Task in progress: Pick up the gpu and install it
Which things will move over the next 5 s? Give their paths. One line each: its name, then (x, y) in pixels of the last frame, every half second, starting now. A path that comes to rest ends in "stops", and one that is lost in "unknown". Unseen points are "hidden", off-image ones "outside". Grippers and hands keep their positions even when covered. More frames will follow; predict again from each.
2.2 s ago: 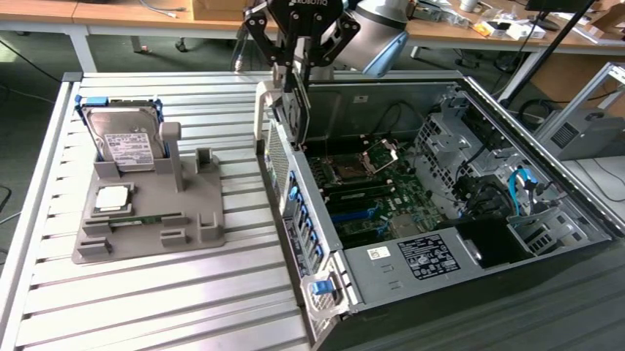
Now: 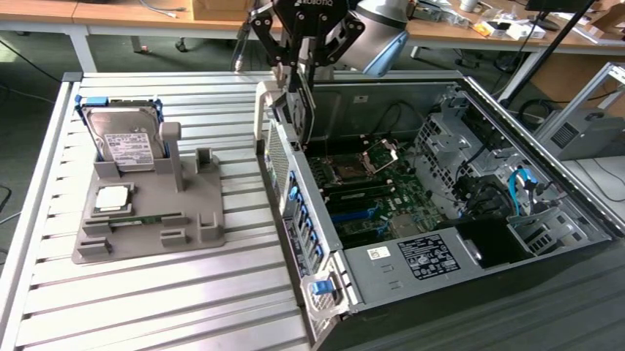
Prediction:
graphics card: (299, 104) (300, 104) (301, 104) (302, 104) (304, 104) (305, 104) (306, 104) (308, 104) stops

